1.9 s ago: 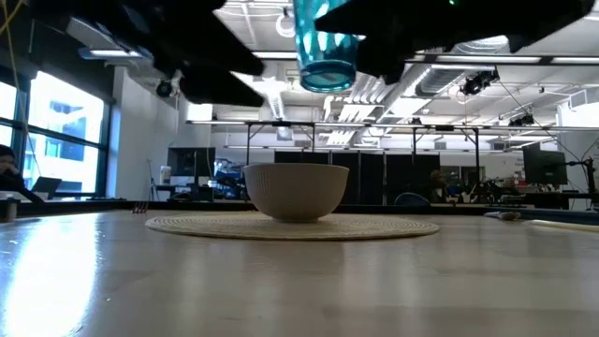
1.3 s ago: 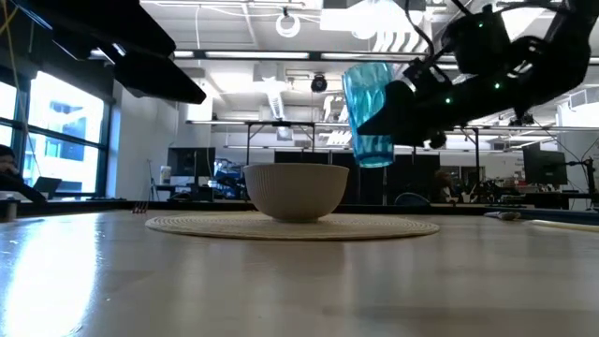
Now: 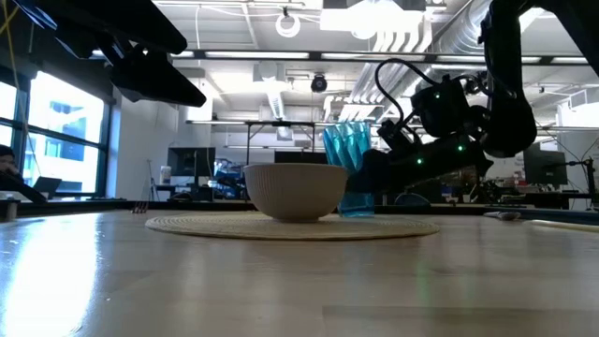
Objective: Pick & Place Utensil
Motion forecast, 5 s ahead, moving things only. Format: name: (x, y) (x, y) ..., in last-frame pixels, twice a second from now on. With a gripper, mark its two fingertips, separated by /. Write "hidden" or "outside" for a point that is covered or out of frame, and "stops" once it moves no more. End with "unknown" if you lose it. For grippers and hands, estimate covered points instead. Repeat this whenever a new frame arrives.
robot's left gripper: (204, 102)/(185, 54) (204, 102)/(184, 54) (203, 104)/(184, 57) (203, 104)/(184, 57) (202, 104)/(183, 56) (202, 104)/(183, 56) (202, 104)/(183, 56) (212, 96)/(204, 54) (207, 102)/(196, 62) (201, 105)/(177, 56) (200, 105)/(176, 55)
robot's right gripper: (341, 190)/(357, 191) (342, 193)/(359, 193) (343, 202)/(361, 202) (347, 214)/(364, 209) (349, 213)/(370, 208) (353, 203)/(375, 198) (364, 210)/(383, 203) (410, 195)/(427, 195) (494, 219)/(527, 220) (508, 220)/(538, 219) (534, 220)/(565, 215)

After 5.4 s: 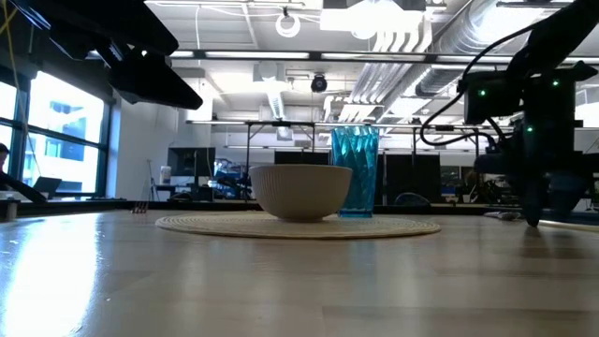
pale yellow straw: (567, 226) (562, 226) (540, 205) (496, 140) (431, 77) (365, 58) (366, 88) (365, 114) (358, 137) (353, 153) (353, 153)
robot's right gripper: (540, 226)/(563, 225) (547, 227)/(549, 227) (516, 211)/(516, 211) (436, 120)/(436, 120) (369, 12)/(369, 12) (369, 1)/(369, 2) (365, 36)/(366, 36) (362, 59)/(363, 60) (358, 69)/(367, 73) (389, 43)/(400, 49) (444, 112)/(455, 113)

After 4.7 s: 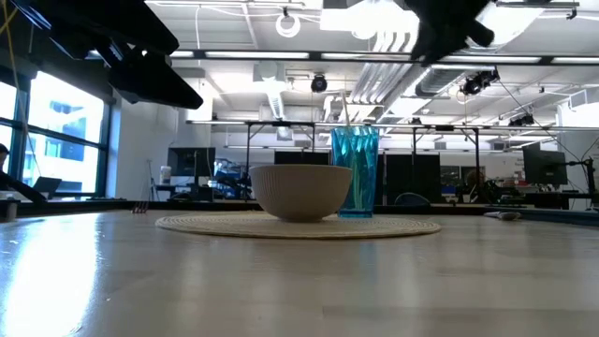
spoon with lavender handle: (504, 215) (504, 215) (504, 215) (502, 211) (500, 207) (490, 208) (517, 212) (539, 223) stops
robot's right gripper: (411, 64)/(422, 67) (459, 148)/(470, 148) (483, 192)/(496, 192) (498, 202)/(504, 202) (509, 218)/(509, 218) (503, 220)/(503, 221) (545, 225)/(545, 225) (549, 217)/(549, 217) (524, 205)/(528, 205) (519, 205)/(530, 205) (509, 213)/(524, 213)

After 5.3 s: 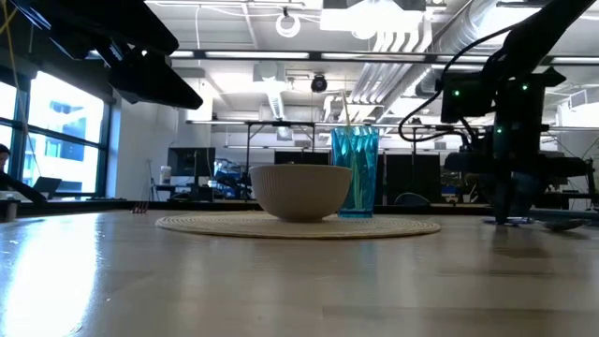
spoon with lavender handle: (536, 223) (536, 223) (536, 222) (537, 219) (497, 170) (382, 111) (298, 105) (283, 146) (285, 167) (281, 176) (282, 179)
robot's right gripper: (503, 224)/(515, 224) (505, 225)/(514, 225) (505, 225)/(514, 225) (506, 224)/(512, 223) (459, 177)/(464, 178) (357, 98)/(361, 101) (279, 85)/(284, 86) (268, 134)/(273, 134) (270, 154)/(274, 154) (264, 165)/(269, 165) (262, 164)/(269, 165)

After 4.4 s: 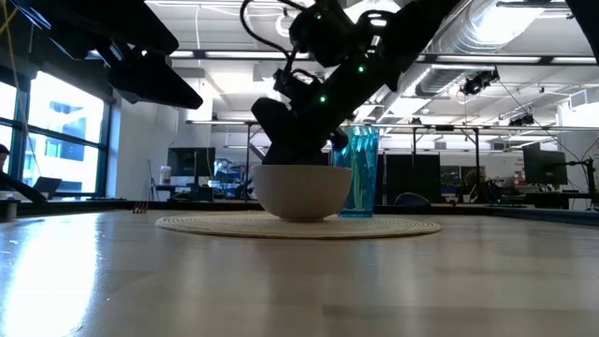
robot's left gripper: (200, 104)/(176, 55) (200, 104)/(176, 55) (200, 104)/(176, 55) (201, 104)/(176, 54) (221, 73)/(209, 6) (251, 74)/(264, 20) (250, 74)/(270, 42) (190, 100)/(221, 88) (149, 138)/(185, 138) (134, 171)/(167, 180) (135, 188)/(152, 200)
robot's right gripper: (266, 162)/(270, 162) (262, 165)/(269, 165) (263, 159)/(270, 159) (269, 82)/(275, 86) outside/(301, 9) outside outside outside outside outside outside

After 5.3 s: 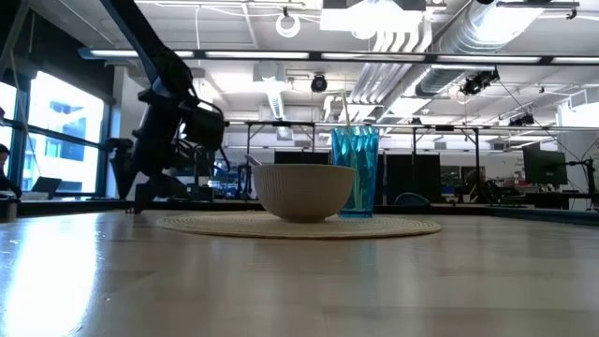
copper fork: (134, 209) (134, 209) (136, 208) (138, 206) (133, 203) (129, 186) (158, 122) (201, 62) (225, 52) (231, 48) (233, 45)
robot's left gripper: (122, 193)/(136, 207) (137, 191)/(146, 206) (130, 193)/(136, 209) (133, 198)/(134, 204) (135, 198)/(135, 198) (123, 174)/(123, 174) (148, 106)/(148, 106) (166, 27)/(166, 27) (187, 28)/(187, 28) (193, 35)/(193, 35) (191, 34)/(191, 34)
robot's right gripper: outside outside outside outside outside outside outside (311, 16)/(322, 31) (268, 53)/(292, 83) (261, 39)/(280, 68) (256, 47)/(264, 61)

